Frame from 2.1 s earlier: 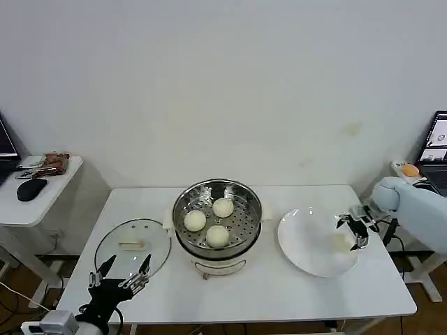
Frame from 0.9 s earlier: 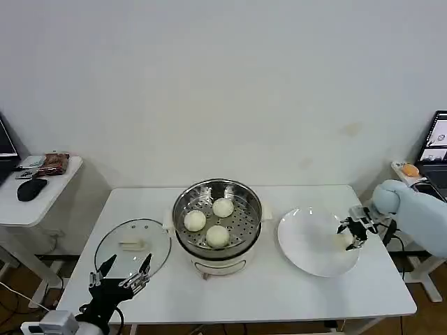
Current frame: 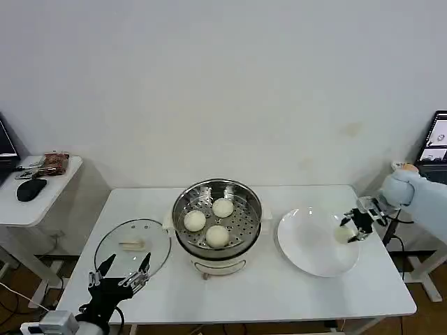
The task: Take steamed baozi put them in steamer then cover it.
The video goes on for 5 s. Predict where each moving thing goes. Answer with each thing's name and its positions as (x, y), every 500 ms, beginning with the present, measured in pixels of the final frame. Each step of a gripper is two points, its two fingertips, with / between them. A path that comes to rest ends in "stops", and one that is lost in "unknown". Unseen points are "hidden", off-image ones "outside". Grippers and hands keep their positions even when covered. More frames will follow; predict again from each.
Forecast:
white baozi: (344, 234) (314, 217) (284, 200) (257, 200) (242, 203) (239, 210) (239, 214) (239, 216) stops
robot's right gripper: (355, 249)/(347, 234) (328, 227)/(321, 211) (295, 214)/(288, 196) (267, 212)/(262, 194) (249, 213)/(246, 196) (245, 221)/(242, 204) (244, 224)/(241, 207) (245, 229)/(243, 208) (241, 224)/(240, 203) (240, 213)/(242, 192) (250, 186)/(260, 166)

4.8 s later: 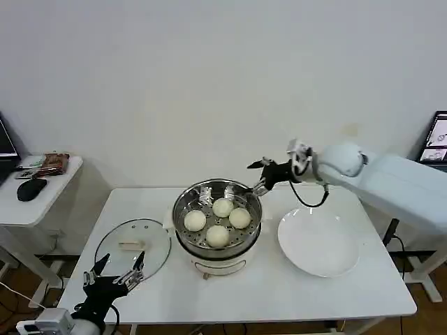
robot's left gripper: (108, 255)/(138, 252) (106, 252)/(136, 249) (97, 249)/(129, 248) (88, 249)/(119, 253) (81, 257)/(111, 268) (98, 257)/(118, 271) (119, 259)/(128, 273) (122, 257)/(128, 271) (121, 248)/(127, 262) (122, 242)/(127, 255) (127, 237)/(131, 250)
robot's right gripper: (241, 195)/(248, 174) (273, 173)/(289, 155) (296, 170)/(318, 157) (321, 199)/(345, 193) (331, 224)/(356, 219) (333, 235)/(358, 231) (331, 240)/(356, 235) (329, 244)/(353, 238) (326, 246)/(349, 241) stops

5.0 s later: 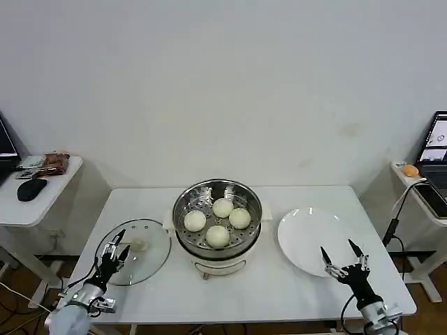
glass lid with cream handle: (133, 252) (133, 252) (133, 252) (130, 251) (125, 247) (118, 239) (110, 223) (109, 211) (119, 205) (139, 204) (159, 203)
robot's left gripper: (127, 237)/(131, 250) (131, 233)/(135, 246) (134, 235)/(136, 243) (135, 241)/(135, 242) (132, 241)/(132, 241) (121, 230)/(121, 230) (117, 214)/(117, 214) (109, 197)/(109, 197) (117, 189)/(117, 189) (139, 192)/(139, 192) (161, 188)/(161, 188)
robot's right gripper: (325, 249)/(349, 243) (325, 251)/(349, 245) (322, 255)/(346, 248) (324, 255)/(347, 248) (324, 255)/(348, 248) (324, 254)/(348, 247) (327, 256)/(351, 248) (325, 258)/(350, 249) (326, 259)/(351, 250) (328, 258)/(353, 249) (331, 257)/(356, 249)

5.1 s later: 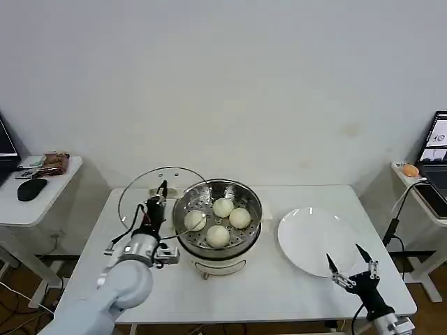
glass lid with cream handle: (163, 203) (188, 203) (203, 205) (209, 209) (216, 209) (217, 210) (217, 211) stops
robot's left gripper: (166, 187)/(166, 187) (191, 188)/(191, 188) (208, 190)/(208, 190) (214, 194)/(214, 194) (221, 193)/(221, 193) (224, 194)/(224, 194) (223, 194)/(223, 194) (224, 196)/(224, 196) (223, 197)/(224, 199) (221, 190)/(224, 207) (214, 189)/(220, 208)

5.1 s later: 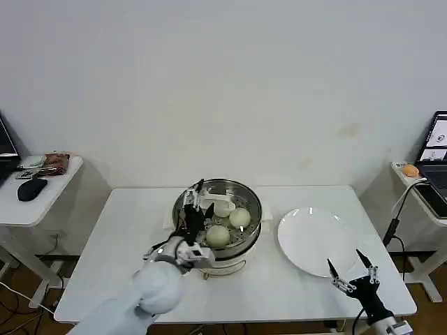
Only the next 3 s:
robot's left gripper: (211, 187)/(219, 207) (193, 187)/(215, 205) (155, 191)/(179, 199) (125, 216)/(149, 219) (123, 237)/(146, 239) (123, 243)/(147, 244) (124, 244)/(147, 245)
robot's right gripper: (331, 262)/(356, 254) (334, 259)/(358, 250) (336, 257)/(360, 250) (341, 259)/(366, 255) (333, 265)/(358, 262) (330, 269)/(354, 266) (329, 270)/(353, 267)

